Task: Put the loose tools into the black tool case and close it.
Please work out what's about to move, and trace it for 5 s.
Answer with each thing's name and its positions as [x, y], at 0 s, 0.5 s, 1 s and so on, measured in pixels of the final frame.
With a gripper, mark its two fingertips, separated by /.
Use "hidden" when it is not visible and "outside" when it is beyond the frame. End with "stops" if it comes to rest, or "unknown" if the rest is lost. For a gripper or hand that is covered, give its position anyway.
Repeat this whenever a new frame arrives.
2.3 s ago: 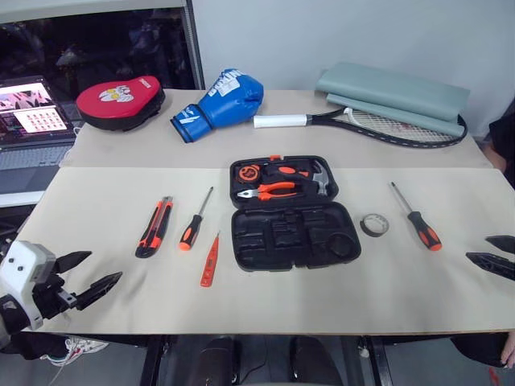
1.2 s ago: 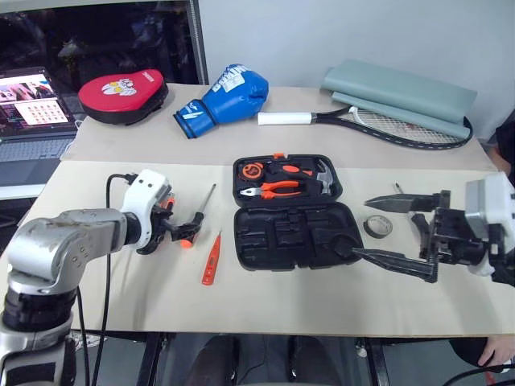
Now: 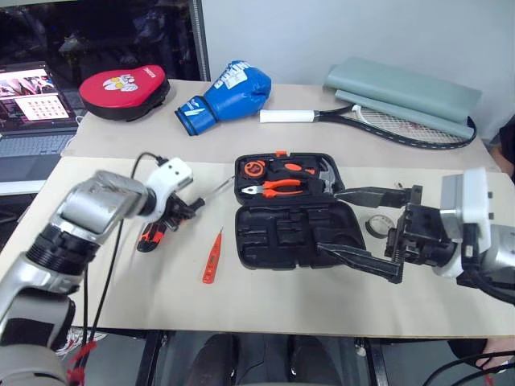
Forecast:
black and orange screwdriver: [200, 201] [256, 176] [288, 210] [286, 212] [284, 211] [282, 211] [281, 211] [283, 211] [286, 211] [284, 212] [282, 213]
left gripper: [196, 215]/[190, 208] [246, 182]/[244, 175] [278, 212]/[278, 206] [275, 215]/[275, 208] [274, 212]/[274, 205] [274, 210]/[274, 203] [282, 211]/[282, 206] [285, 212]/[285, 208] [296, 209]/[296, 204] [285, 206]/[288, 186] [274, 204]/[280, 168]
right gripper: [317, 245]/[333, 195] [327, 246]/[345, 200] [335, 250]/[357, 208] [340, 245]/[366, 205] [340, 246]/[366, 206] [340, 247]/[365, 207] [340, 248]/[366, 208] [340, 247]/[366, 208] [348, 243]/[377, 209] [377, 239]/[406, 217] [406, 236]/[435, 224]

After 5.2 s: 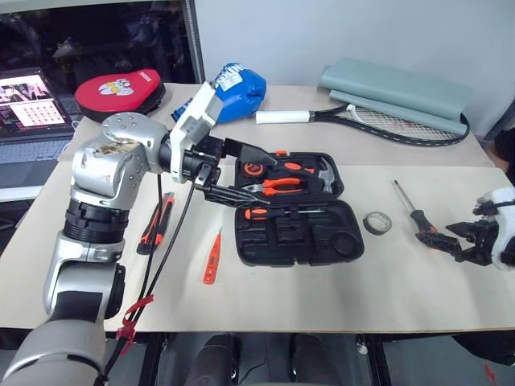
black and orange screwdriver: [418, 217] [391, 209] [338, 198] [308, 219] [309, 216] [309, 217] [310, 218] [309, 218] [308, 218] [303, 215] [304, 216]
left gripper: [270, 203]/[278, 162] [263, 209]/[273, 169] [252, 210]/[265, 171] [240, 213]/[250, 174] [241, 215]/[251, 175] [246, 217]/[257, 177] [246, 216]/[257, 177] [246, 216]/[257, 177] [246, 216]/[257, 178] [248, 218]/[258, 178] [243, 224]/[249, 188]
right gripper: [415, 235]/[445, 227] [396, 232]/[416, 224] [365, 218]/[374, 206] [345, 225]/[344, 210] [343, 222]/[340, 206] [345, 227]/[337, 201] [325, 208]/[324, 200] [314, 211]/[315, 207] [306, 218]/[307, 214] [300, 212]/[301, 207] [311, 187]/[312, 179]

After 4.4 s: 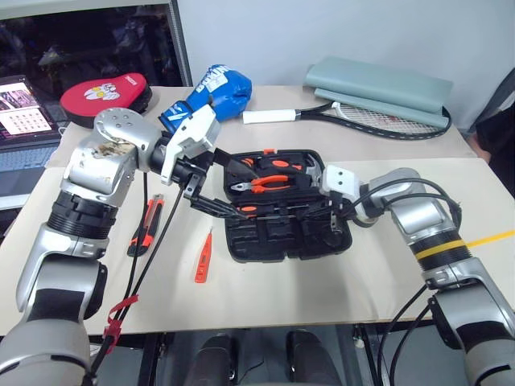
orange voltage tester pen: [204, 257] [206, 258] [207, 257] [208, 256] [210, 255] [212, 255] [212, 255] [212, 258] [198, 254] [194, 251] [195, 249]
orange and black utility knife: [146, 226] [148, 225] [150, 224] [151, 223] [154, 222] [157, 222] [157, 223] [154, 223] [147, 226] stops
left gripper: [248, 218]/[259, 178] [245, 220]/[253, 183] [227, 247]/[220, 218] [208, 274]/[187, 252] [216, 263]/[190, 244] [219, 261]/[199, 238] [217, 259]/[205, 248] [215, 261]/[208, 253] [200, 258]/[192, 249] [203, 259]/[182, 236] [200, 259]/[185, 240]
right gripper: [299, 216]/[299, 212] [311, 182]/[311, 176] [313, 220]/[314, 194] [315, 258]/[317, 213] [307, 269]/[314, 222] [296, 269]/[306, 221] [294, 265]/[305, 219] [294, 264]/[305, 218] [296, 261]/[308, 216] [297, 260]/[309, 215] [291, 258]/[305, 215]

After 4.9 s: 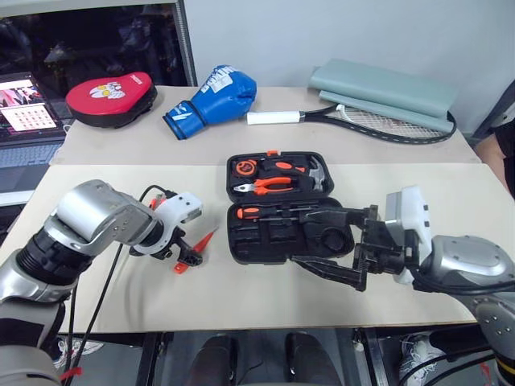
orange voltage tester pen: [195, 251] [194, 241] [197, 211] [231, 184] [260, 213] [270, 226] stops
left gripper: [201, 261]/[184, 240] [194, 248]/[188, 242] [196, 216]/[191, 209] [223, 190]/[220, 181] [252, 217]/[251, 209] [263, 229]/[262, 222] [262, 231]/[261, 224] [261, 232]/[261, 223] [264, 229]/[263, 221] [269, 224]/[268, 218] [277, 217]/[276, 213]
right gripper: [291, 258]/[305, 215] [291, 257]/[305, 214] [295, 256]/[309, 213] [302, 261]/[313, 217] [313, 263]/[326, 223] [315, 263]/[331, 225] stops

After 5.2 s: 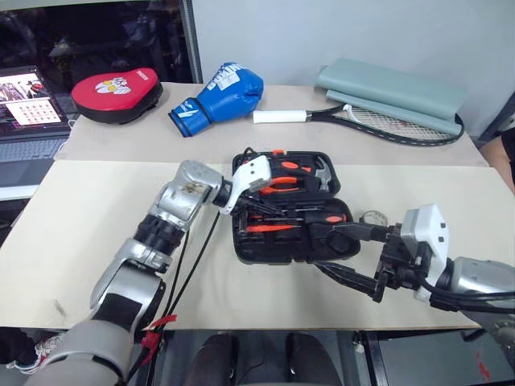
left gripper: [282, 214]/[281, 210] [275, 224]/[274, 220] [272, 228]/[272, 224] [271, 229]/[271, 225] [280, 226]/[280, 222] [288, 224]/[288, 220] [279, 226]/[279, 222] [267, 225]/[267, 221] [268, 225]/[268, 221] [273, 225]/[273, 221] [278, 226]/[278, 222]

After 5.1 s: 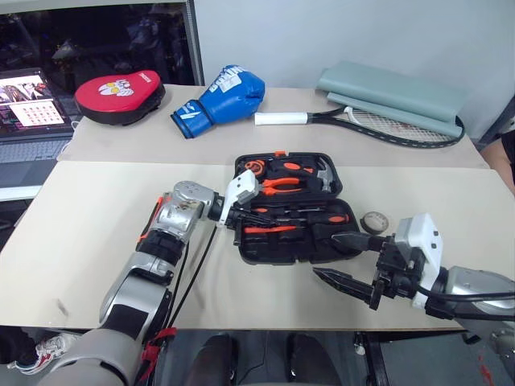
orange and black utility knife: [154, 224] [154, 224] [154, 224] [154, 224] [154, 224] [153, 224] [146, 227] [149, 224] [166, 210] [239, 181] [274, 236]
left gripper: [279, 226]/[279, 222] [279, 229]/[279, 225] [275, 229]/[275, 225] [266, 230]/[266, 226] [177, 246]/[166, 230] [114, 255]/[94, 231] [151, 238]/[131, 221] [163, 238]/[142, 218] [170, 223]/[159, 211] [228, 197]/[223, 180] [256, 247]/[253, 229]
right gripper: [312, 269]/[331, 236] [312, 269]/[331, 236] [312, 268]/[330, 236] [311, 268]/[330, 236] [313, 248]/[326, 211] [311, 234]/[320, 193] [297, 243]/[308, 202] [291, 244]/[304, 205] [298, 246]/[312, 207] [315, 261]/[329, 221] [331, 277]/[347, 238]

